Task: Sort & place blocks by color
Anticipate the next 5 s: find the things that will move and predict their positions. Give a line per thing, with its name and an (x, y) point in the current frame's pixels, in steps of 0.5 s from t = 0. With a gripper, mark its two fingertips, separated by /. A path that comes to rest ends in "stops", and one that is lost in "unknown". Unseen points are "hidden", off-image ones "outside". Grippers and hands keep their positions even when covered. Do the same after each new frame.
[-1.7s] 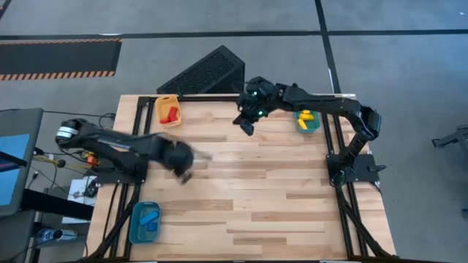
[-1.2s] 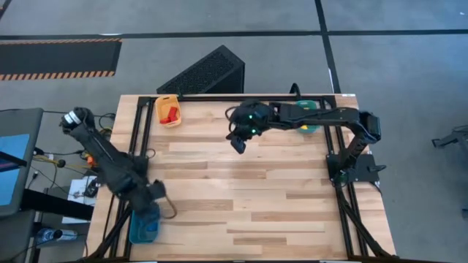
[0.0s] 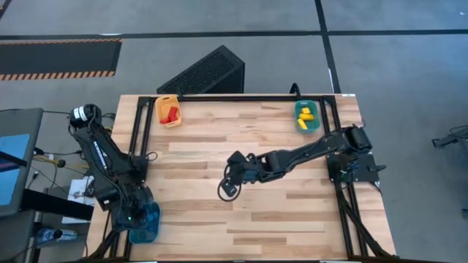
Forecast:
robot's left gripper: (144, 210)/(146, 216) (149, 212)/(152, 219) (150, 211)/(153, 217) (151, 202)/(152, 206) (160, 199)/(160, 200) (169, 192)/(169, 193) (181, 164)/(181, 164) (201, 148)/(201, 148) (194, 135)/(194, 136) (197, 138)/(197, 138) (182, 126)/(182, 126)
robot's right gripper: (227, 175)/(227, 175) (220, 161)/(220, 161) (212, 159)/(212, 158) (214, 166)/(215, 166) (211, 165)/(211, 165) (198, 170)/(197, 170) (216, 142)/(216, 142) (237, 141)/(237, 141) (262, 133)/(262, 132) (262, 137)/(262, 137) (268, 136)/(268, 136)

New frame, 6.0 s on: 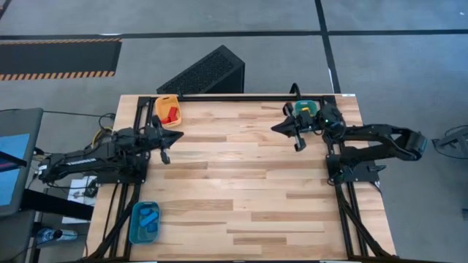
robot's right gripper: (271, 128)/(271, 128) (284, 127)/(284, 126) (288, 136)/(288, 136) (289, 135)/(289, 135) (283, 140)/(283, 140) (282, 152)/(282, 152) (292, 143)/(292, 143) (292, 142)/(292, 142) (297, 144)/(297, 144) (308, 141)/(308, 141) (297, 153)/(297, 153)

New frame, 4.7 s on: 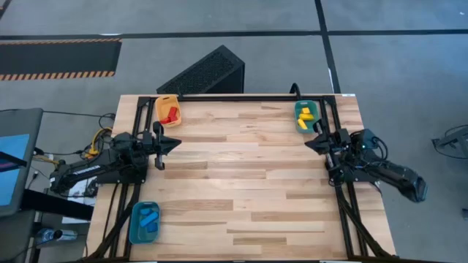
robot's right gripper: (306, 143)/(306, 143) (297, 159)/(297, 159) (295, 157)/(295, 156) stops

